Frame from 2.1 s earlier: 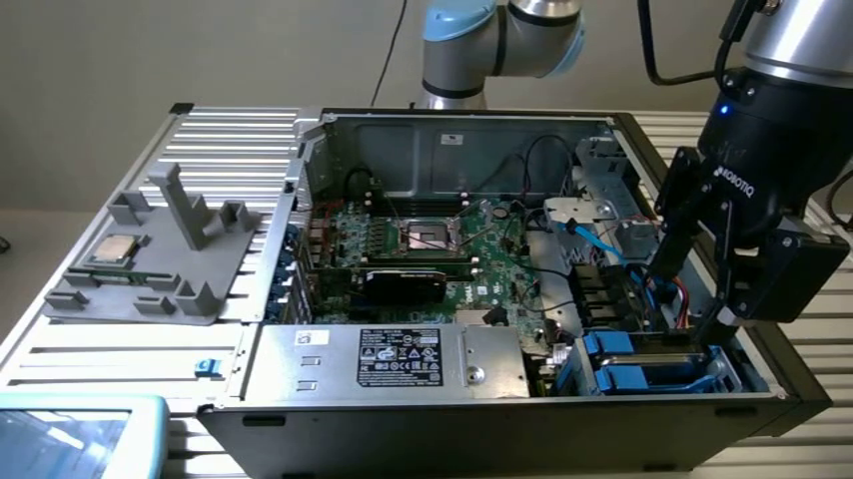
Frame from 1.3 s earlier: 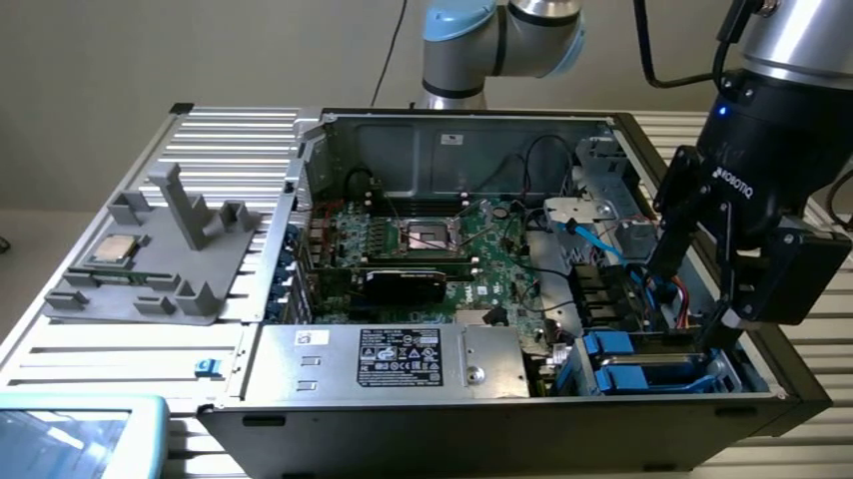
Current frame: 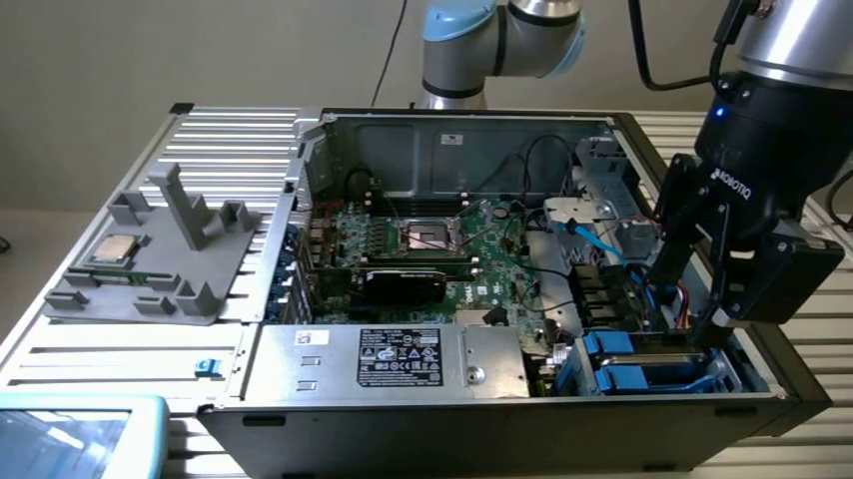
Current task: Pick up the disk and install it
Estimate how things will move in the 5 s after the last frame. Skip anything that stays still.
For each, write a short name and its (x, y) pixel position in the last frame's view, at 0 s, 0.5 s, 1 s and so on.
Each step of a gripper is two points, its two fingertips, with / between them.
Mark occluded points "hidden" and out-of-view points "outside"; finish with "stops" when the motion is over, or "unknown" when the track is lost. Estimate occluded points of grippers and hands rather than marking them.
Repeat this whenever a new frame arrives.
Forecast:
gripper: (702, 344)/(662, 287) (700, 344)/(661, 287) (696, 341)/(662, 292) (694, 340)/(661, 291) (688, 333)/(657, 284) (685, 330)/(655, 281) (680, 326)/(656, 285) (681, 326)/(657, 285) (683, 328)/(658, 287) stops

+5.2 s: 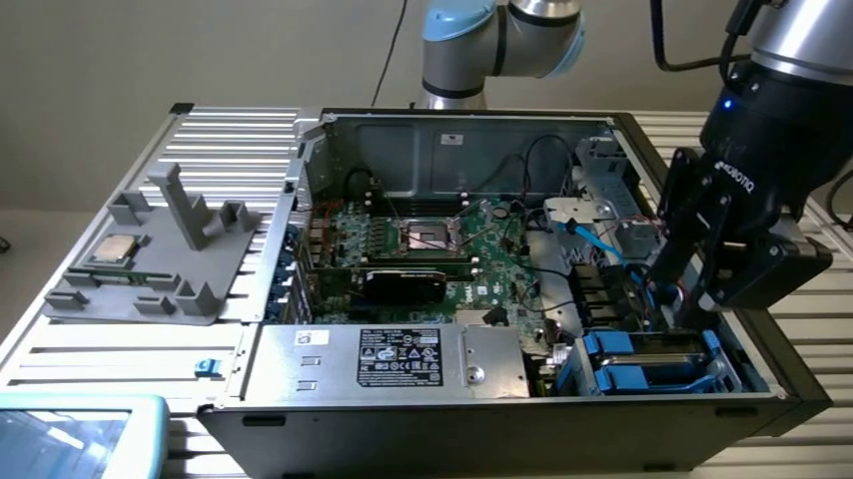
gripper: (688, 325)/(663, 283) (689, 327)/(663, 285) (691, 329)/(665, 286) (690, 329)/(666, 290) (689, 328)/(667, 294) (689, 328)/(667, 294) (688, 327)/(668, 294) stops

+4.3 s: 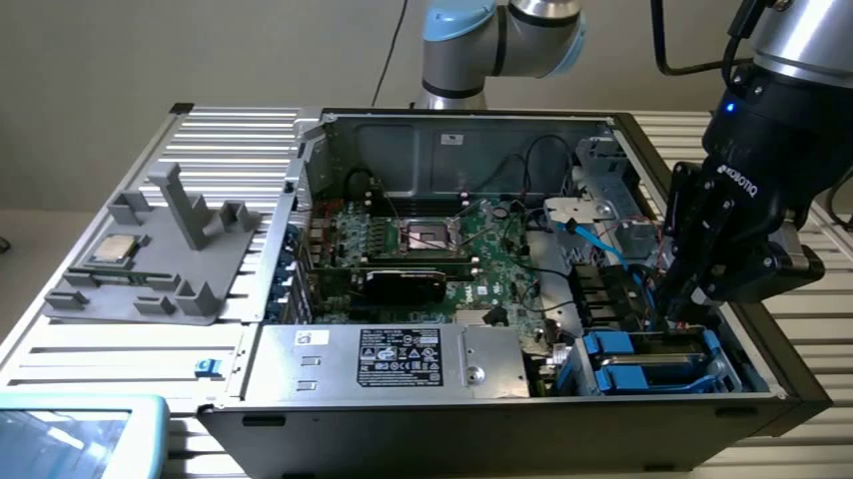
gripper: (682, 320)/(670, 301) (681, 320)/(670, 301) (681, 320)/(669, 301) (680, 320)/(669, 300) (678, 319)/(667, 299) (673, 313)/(667, 303) stops

